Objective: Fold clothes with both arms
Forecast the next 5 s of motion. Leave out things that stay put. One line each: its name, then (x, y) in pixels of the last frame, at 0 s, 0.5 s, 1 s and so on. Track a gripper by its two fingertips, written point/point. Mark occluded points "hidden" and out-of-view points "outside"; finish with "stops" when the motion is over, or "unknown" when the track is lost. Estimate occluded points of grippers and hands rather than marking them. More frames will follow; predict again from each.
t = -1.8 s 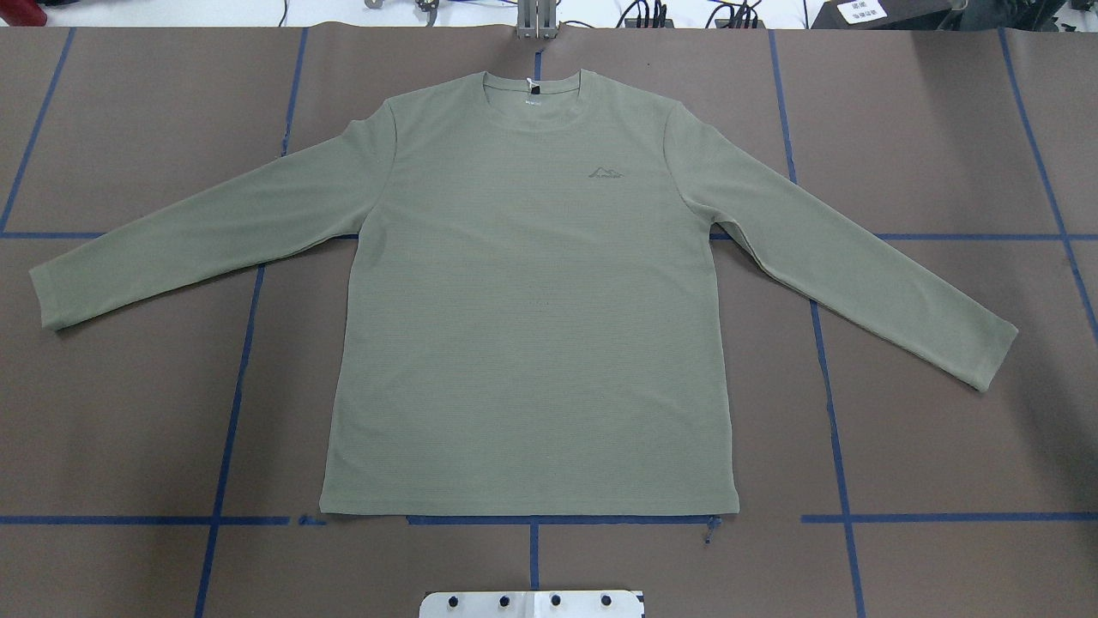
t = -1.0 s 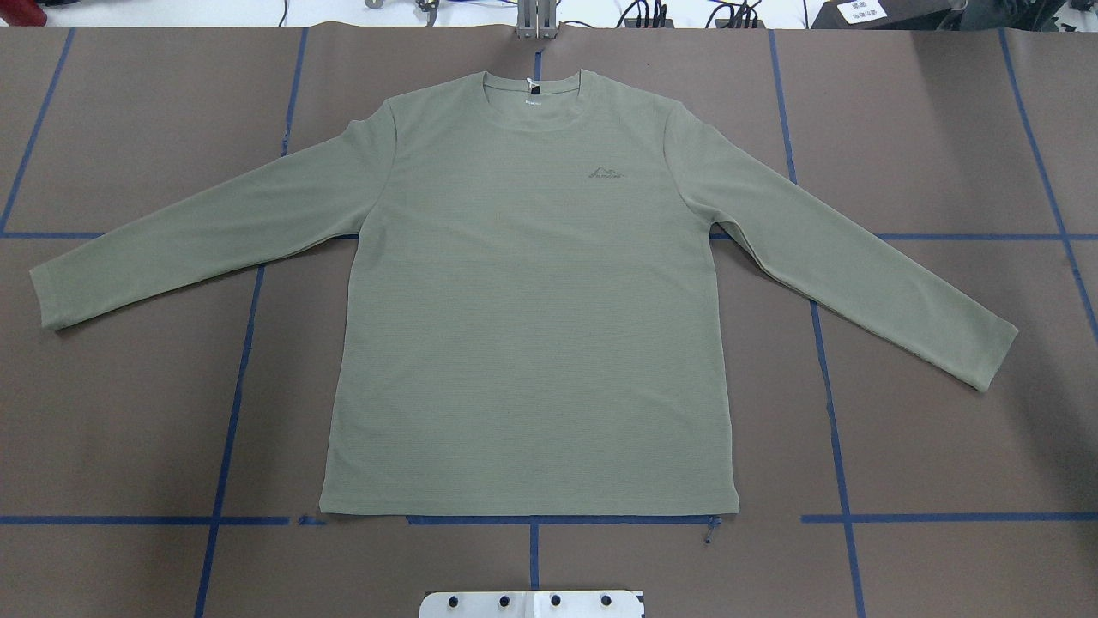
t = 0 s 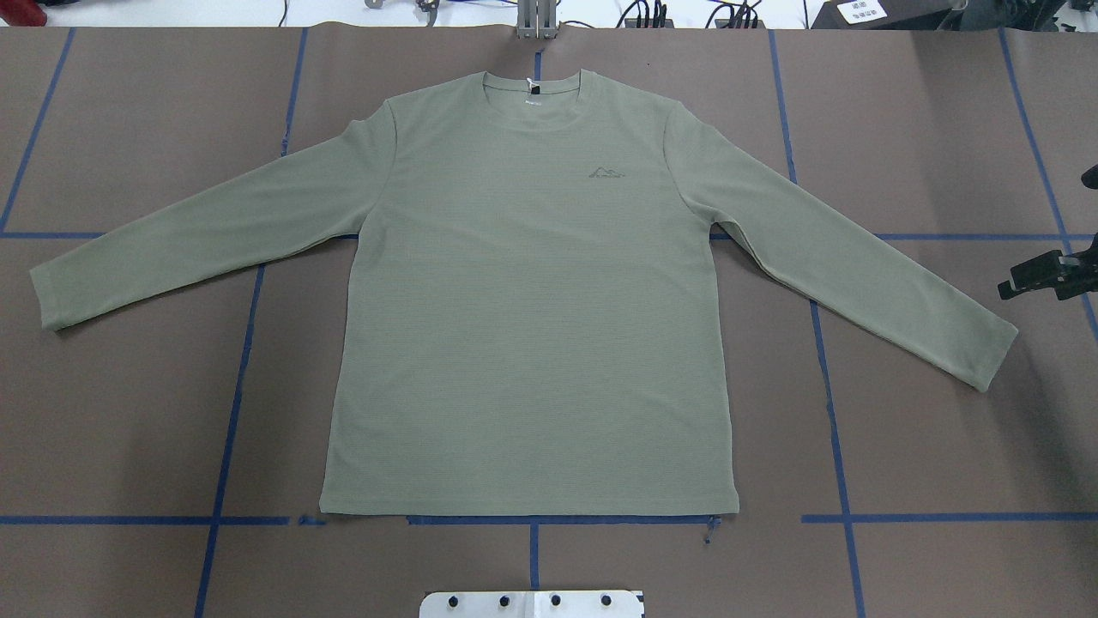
green long-sleeve shirt: (530, 292) (530, 292) (530, 292) (530, 292) (530, 292) (530, 292) (530, 292) (527, 292) (508, 292) (490, 295) (487, 296)
robot's right gripper: (1000, 294)/(1054, 295) (989, 315)/(1034, 318) (994, 321)/(1033, 324) (993, 327)/(1031, 330) (989, 328)/(1024, 331) (992, 331)/(1017, 333) (1001, 334)/(1003, 334) (960, 300)/(962, 301) (792, 210)/(794, 211) (559, 211)/(561, 212) (411, 221)/(413, 222)

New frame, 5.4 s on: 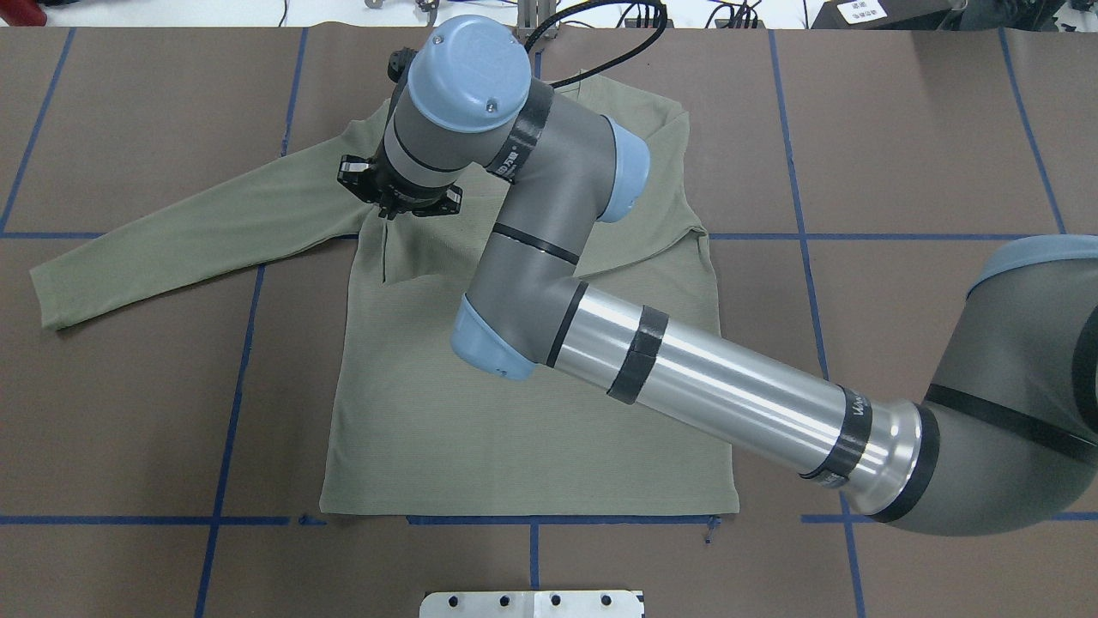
green long-sleeve shirt: (486, 297) (486, 297) (486, 297) (486, 297) (486, 297) (486, 297) (486, 297) (486, 297) (490, 297) (509, 297) (525, 300)
robot's left gripper: outside outside outside outside/(17, 229) (15, 250)/(65, 257) (28, 268)/(71, 275) (32, 273)/(68, 279) (58, 271)/(60, 271) (99, 246)/(101, 246) (229, 208)/(231, 208) (508, 207)/(510, 206)
robot's right gripper: (384, 211)/(387, 212) (341, 201)/(389, 219) (442, 170)/(508, 202) (614, 151)/(674, 180) (705, 143)/(764, 170) (722, 146)/(780, 172) (722, 144)/(781, 171) (722, 143)/(780, 170) (755, 144)/(812, 170) (880, 130)/(935, 153) (941, 145)/(996, 164)

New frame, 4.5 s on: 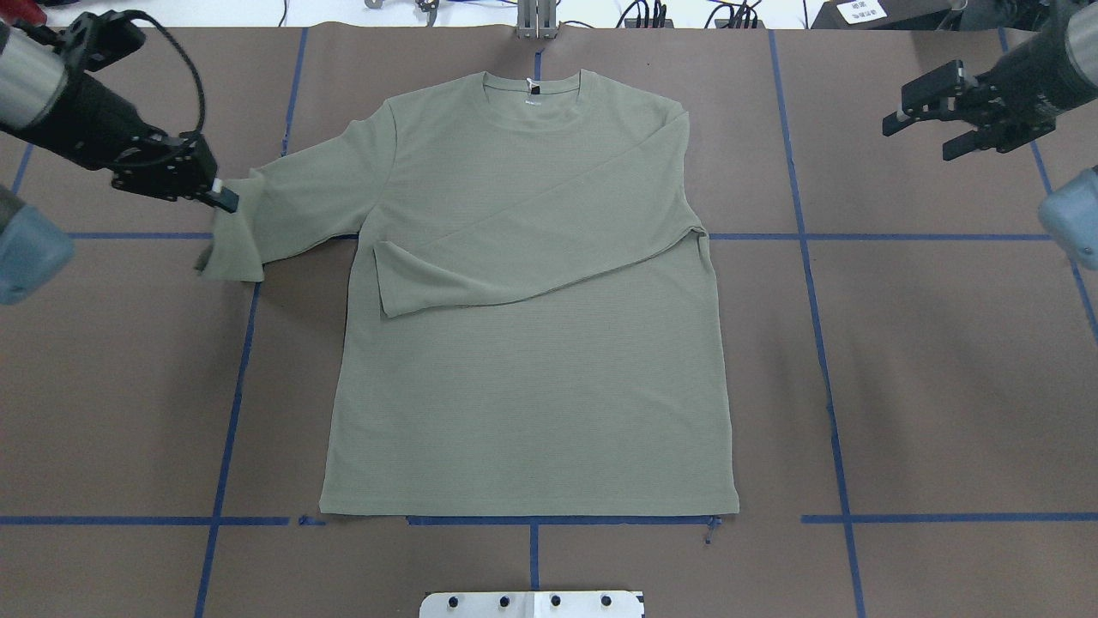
green long-sleeve shirt: (510, 297) (525, 301) (533, 303) stops
robot's left gripper: (241, 208)/(243, 207) (520, 207)/(522, 206) (652, 217)/(655, 215) (657, 241)/(693, 225) (569, 256)/(625, 236) (461, 272)/(515, 263) (411, 290)/(469, 272) (412, 301)/(468, 284) (403, 304)/(458, 288) (398, 306)/(452, 290) (396, 307)/(449, 291)
robot's right gripper: (885, 131)/(940, 153) (942, 146)/(997, 165) (952, 151)/(1006, 170) (948, 152)/(1003, 171) (844, 199)/(903, 221) (722, 322)/(783, 348) (691, 415)/(748, 446) (690, 469)/(745, 503) (696, 476)/(748, 508) (701, 478)/(747, 506) (718, 489)/(730, 496)

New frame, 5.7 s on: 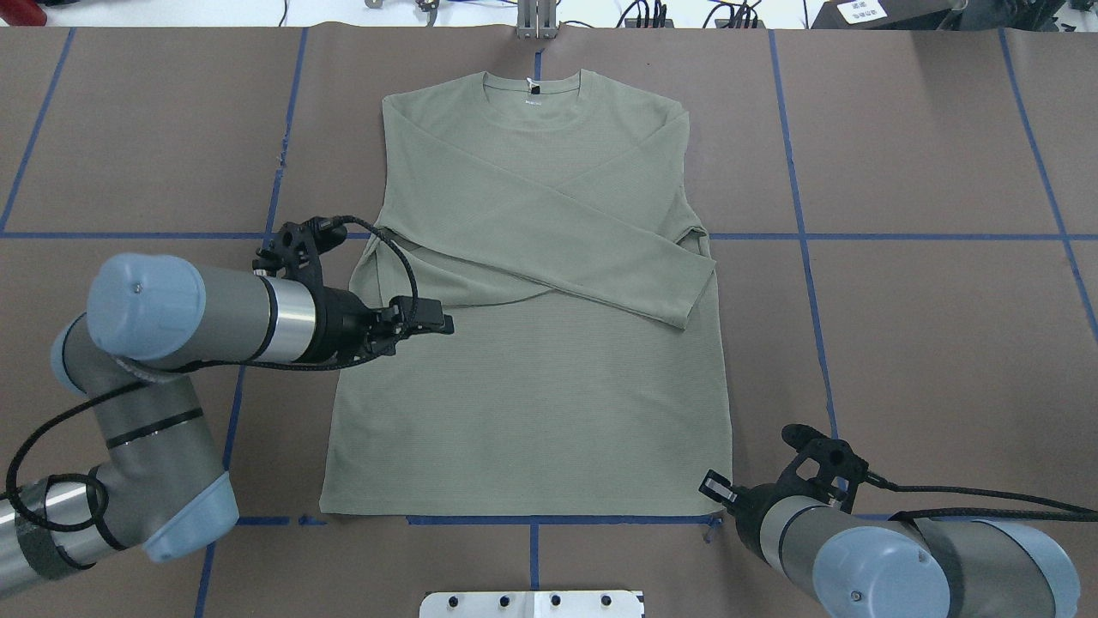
green long-sleeve shirt: (534, 304) (534, 304) (534, 304) (534, 304) (534, 304) (534, 304) (536, 320) (539, 338) (540, 359) (539, 335) (539, 274)
robot's left gripper: (398, 340)/(451, 322) (355, 445)/(411, 423) (329, 488)/(386, 466) (317, 491)/(374, 470) (311, 498)/(365, 475) (337, 493)/(347, 489) (347, 500)/(349, 499) (334, 532)/(336, 531) (341, 557)/(343, 555) (353, 475)/(355, 474) (370, 308)/(372, 307)
robot's right gripper: (721, 492)/(723, 493) (722, 491)/(724, 492) (720, 488)/(722, 489) (719, 485)/(721, 486) (718, 484)/(720, 486) (718, 484)/(720, 485) (729, 496)/(732, 497) (741, 535)/(744, 536) (752, 536)/(755, 537) (720, 439)/(722, 440) (706, 294)/(709, 295)

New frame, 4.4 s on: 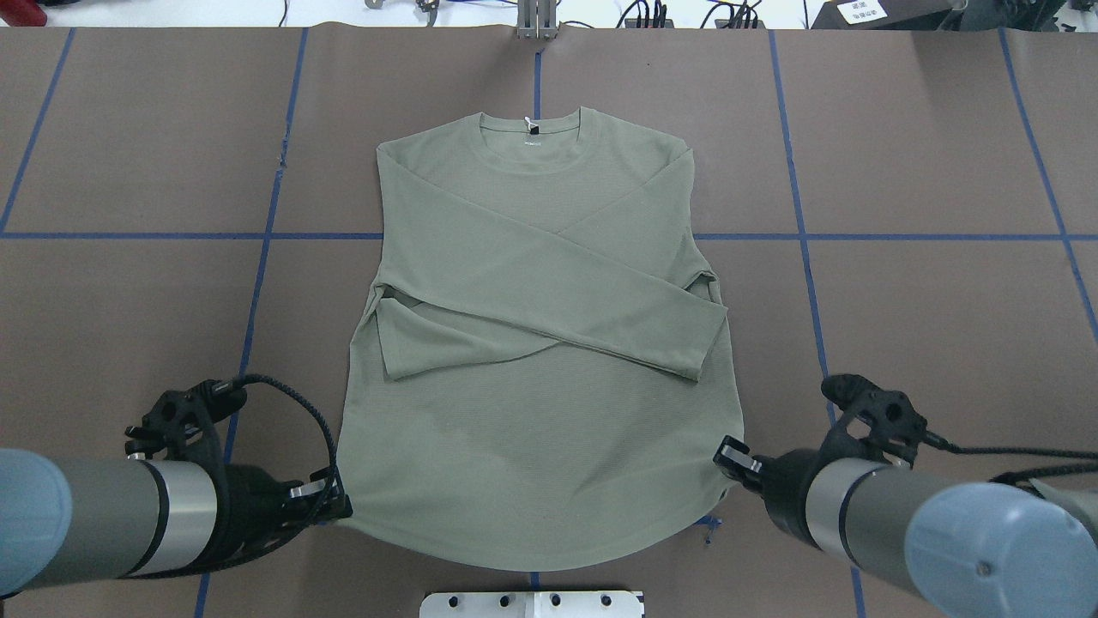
green long-sleeve shirt: (539, 350) (539, 285) (539, 256) (539, 235) (539, 228) stops
robot's left gripper: (345, 508)/(348, 507) (371, 347)/(373, 346) (367, 214)/(369, 214) (376, 169)/(378, 169) (374, 157)/(376, 156) (369, 150)/(371, 150) (355, 147)/(372, 140) (346, 137)/(365, 128) (336, 135)/(355, 126) stops
robot's right gripper: (731, 470)/(733, 472) (703, 329)/(705, 330) (716, 207)/(718, 208) (710, 161)/(712, 162) (704, 135)/(706, 136) (700, 130)/(704, 132) (685, 119)/(712, 133) (708, 176)/(744, 197) (700, 254)/(740, 281) (703, 278)/(742, 304) (705, 286)/(728, 304)

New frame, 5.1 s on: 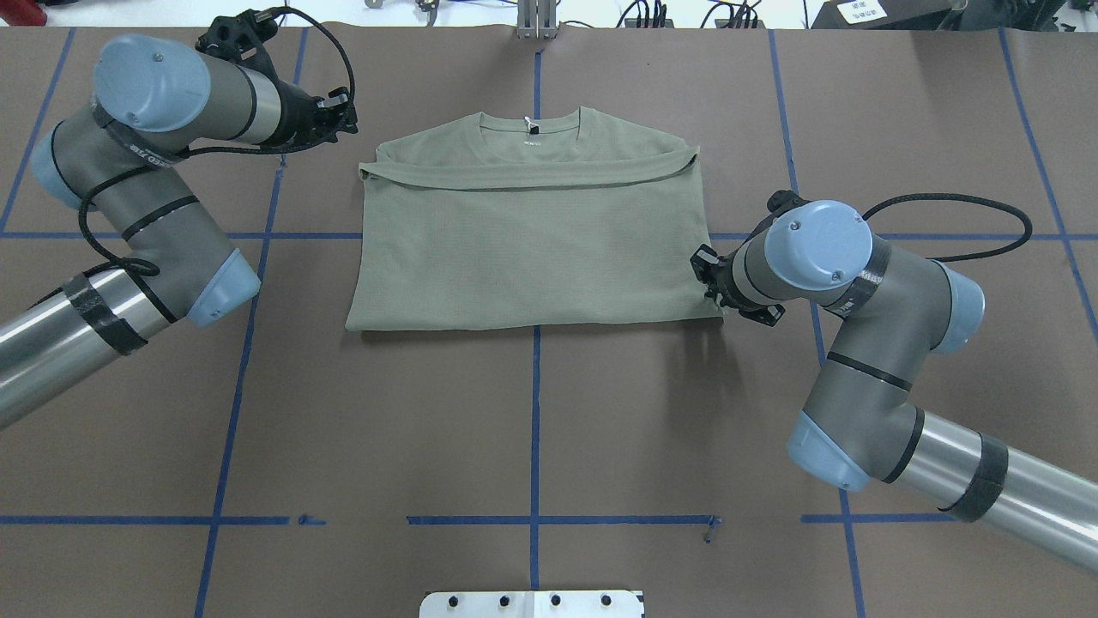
green long-sleeve shirt: (537, 225) (537, 231) (600, 301) (660, 387) (683, 421) (683, 421) (683, 421) (683, 421) (659, 403) (598, 352) (565, 301)
robot's left gripper: (336, 136)/(355, 127) (344, 136)/(363, 128) (378, 164)/(398, 154) (410, 222)/(433, 208) (443, 333)/(472, 310) (450, 405)/(486, 378) (448, 402)/(484, 377) (449, 396)/(479, 374) (451, 343)/(452, 342) (409, 217)/(411, 216) (442, 118)/(443, 117)
robot's right gripper: (708, 290)/(723, 302) (718, 305)/(719, 306) (783, 445)/(785, 445) outside (769, 553)/(838, 599) (759, 363)/(817, 415) (753, 335)/(809, 386) (752, 337)/(808, 387) (751, 334)/(808, 385) (738, 326)/(794, 377) (725, 314)/(779, 364)

